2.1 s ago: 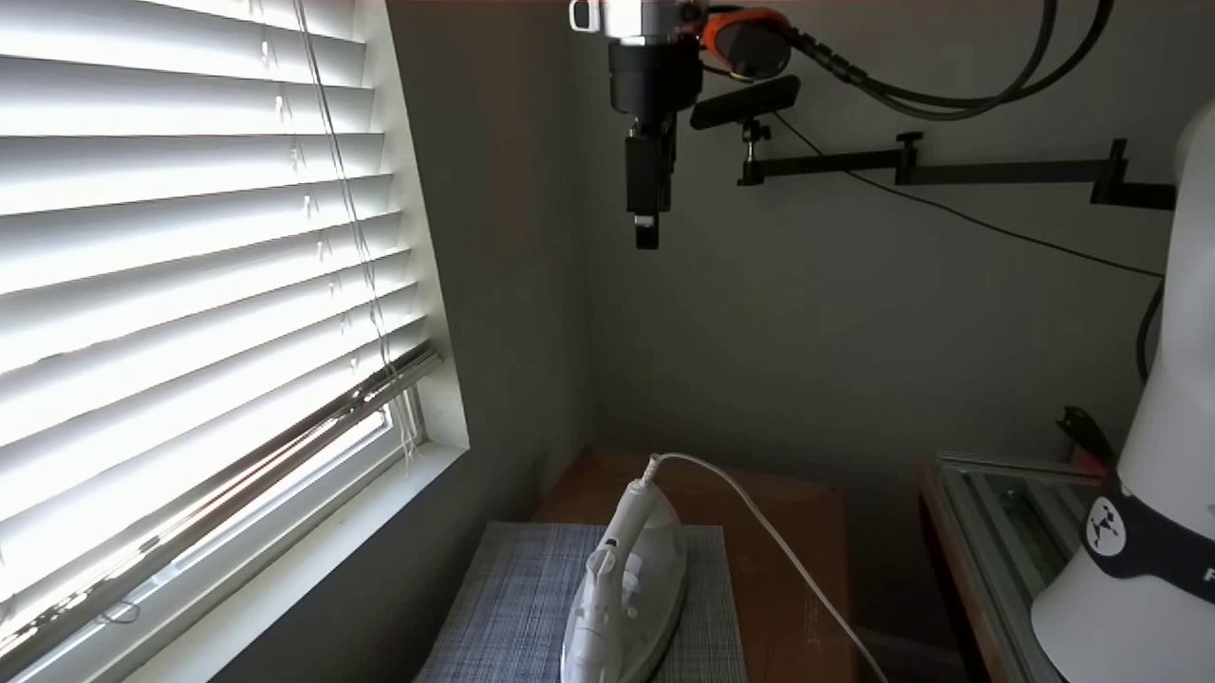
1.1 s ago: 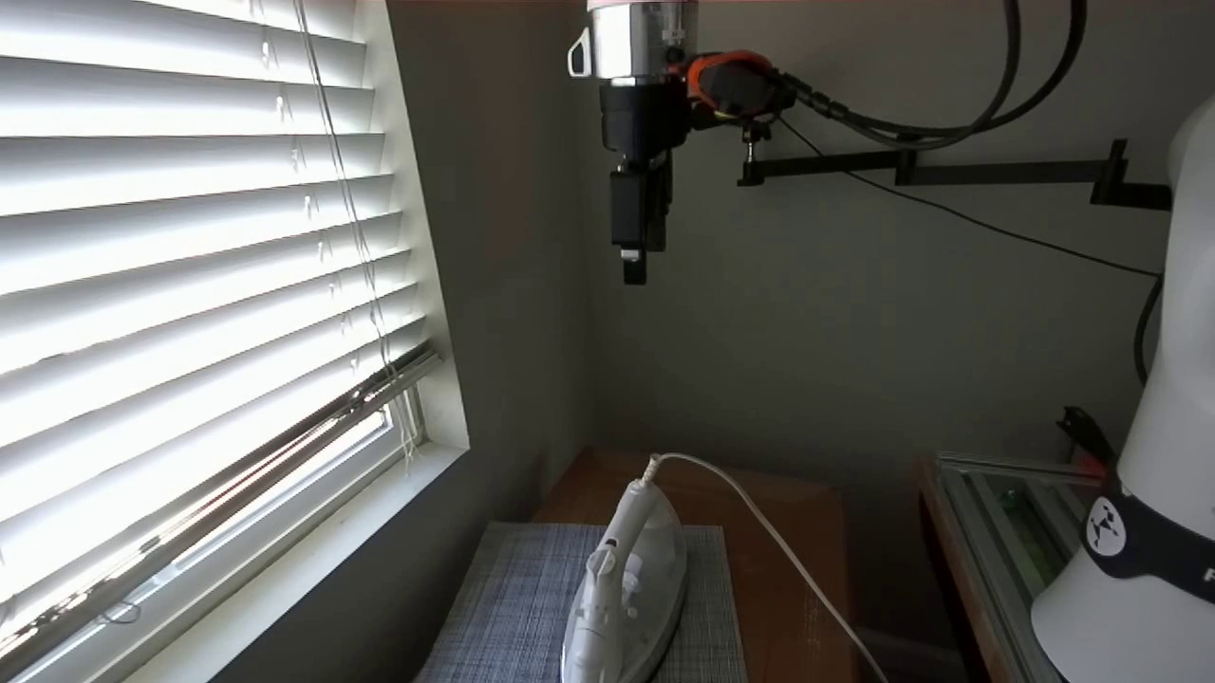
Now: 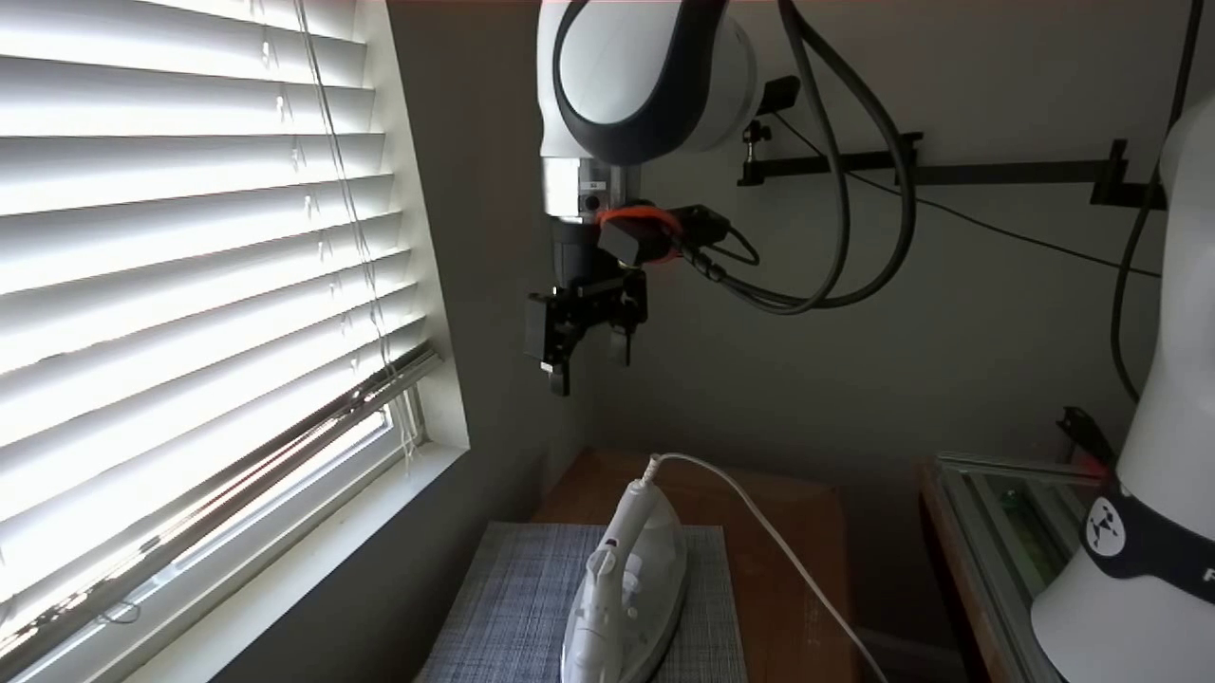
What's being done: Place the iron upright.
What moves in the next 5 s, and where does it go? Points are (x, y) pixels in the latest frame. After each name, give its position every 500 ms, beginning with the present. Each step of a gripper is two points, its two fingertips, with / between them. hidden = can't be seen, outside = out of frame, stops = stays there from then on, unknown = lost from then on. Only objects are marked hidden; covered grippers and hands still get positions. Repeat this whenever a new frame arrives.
gripper: (619, 363)/(564, 390) (617, 385)/(554, 410) (636, 446)/(559, 474) (653, 483)/(573, 508) (669, 514)/(587, 534) (663, 530)/(578, 539) (647, 548)/(562, 551) (641, 566)/(558, 569) (639, 579)/(565, 581) (637, 585)/(573, 587) (619, 589)/(583, 589)

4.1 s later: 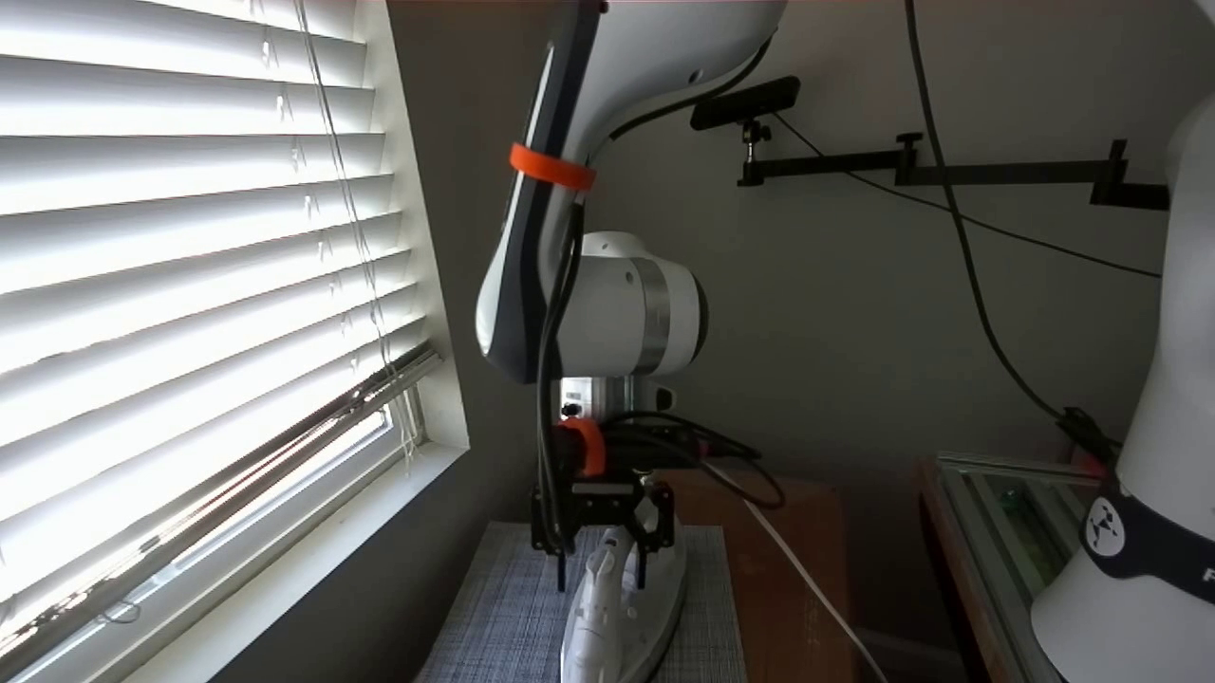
white clothes iron: (625, 594) (618, 596) (612, 599) (610, 600) (600, 592) (587, 583) (598, 568) (603, 552) (594, 535) (584, 528) (562, 553)
gripper: (639, 582)/(568, 584) (635, 586)/(576, 588) (617, 590)/(587, 590) (608, 596)/(604, 596) (596, 574)/(596, 574) (586, 548)/(586, 548) (583, 515)/(583, 515) (592, 527)/(592, 527) (582, 520)/(582, 520) (568, 508)/(568, 508) (559, 539)/(559, 539)

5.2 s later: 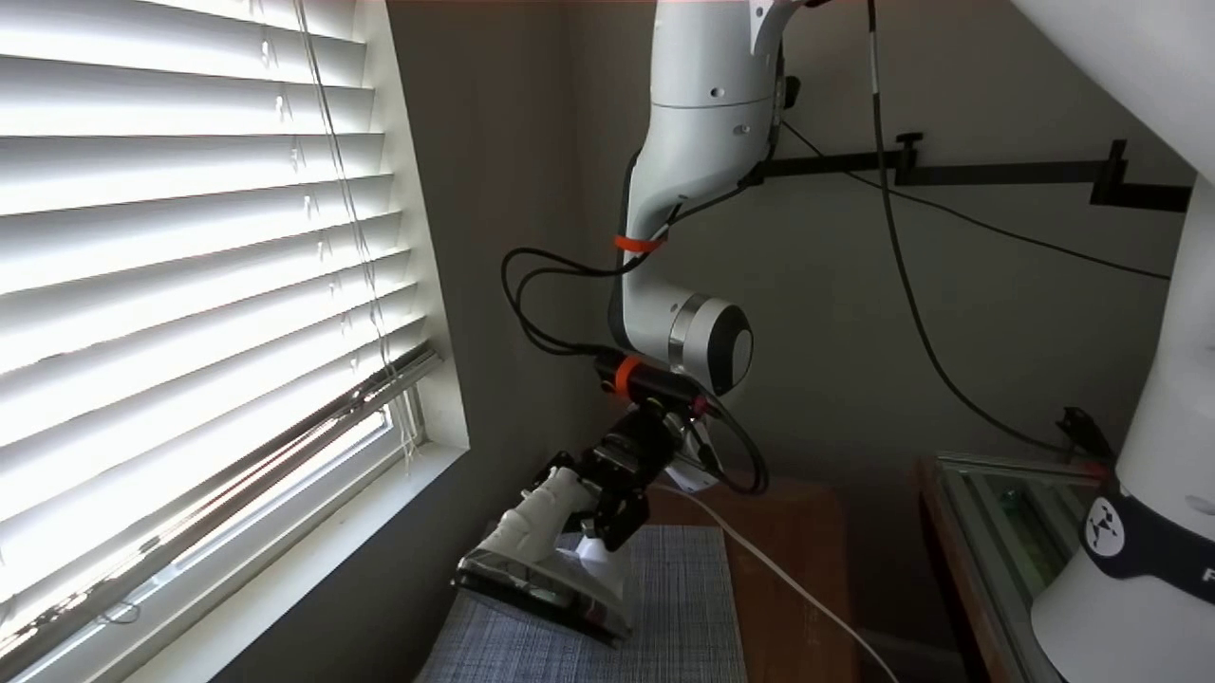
white clothes iron: (551, 562) (517, 554) (509, 546) (524, 554) (530, 566) (532, 568) (535, 569) (548, 567) (568, 565) (589, 563) (593, 564)
gripper: (551, 541)/(551, 541) (531, 529)/(531, 529) (531, 525)/(531, 525) (545, 541)/(545, 541) (564, 564)/(564, 564) (573, 580)/(573, 580) (576, 581)/(576, 581) (587, 581)/(587, 581) (613, 582)/(613, 582) (631, 580)/(631, 580) (640, 580)/(640, 580)

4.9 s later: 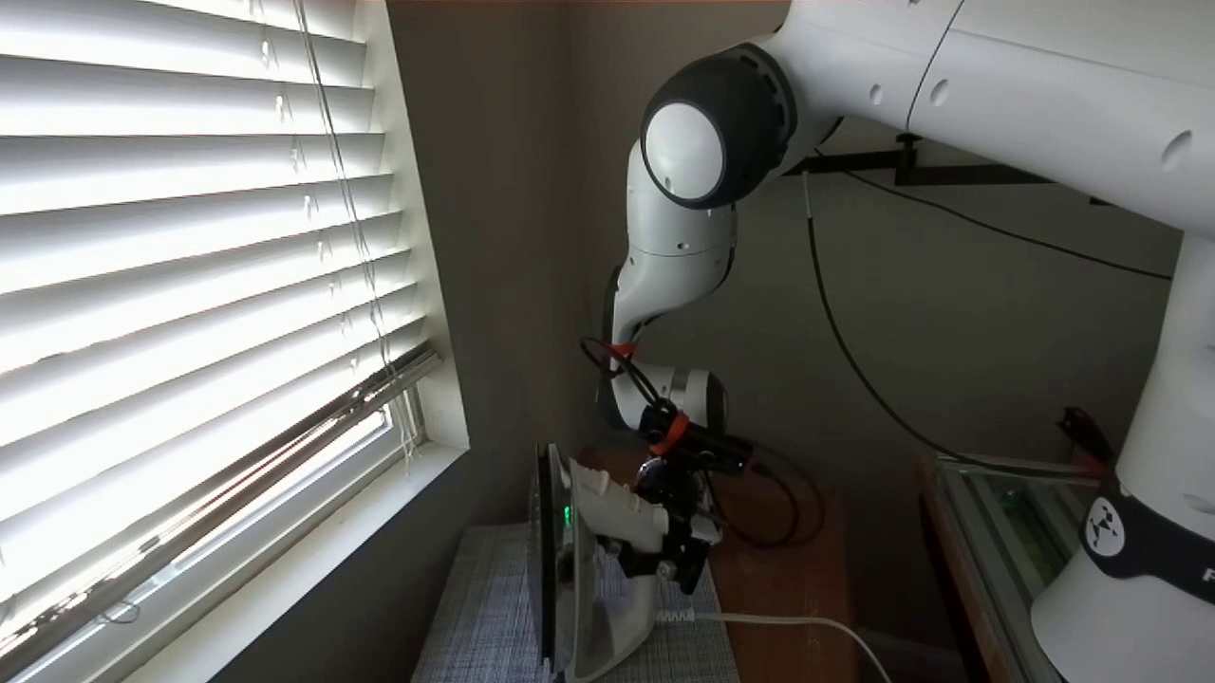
gripper: (638, 580)/(638, 580) (646, 583)/(645, 583) (671, 592)/(626, 575) (683, 594)/(618, 570) (696, 590)/(615, 560) (691, 590)/(619, 565) (701, 573)/(627, 548) (674, 504)/(608, 476) (662, 443)/(596, 418) (664, 401)/(600, 376) (662, 384)/(598, 358)

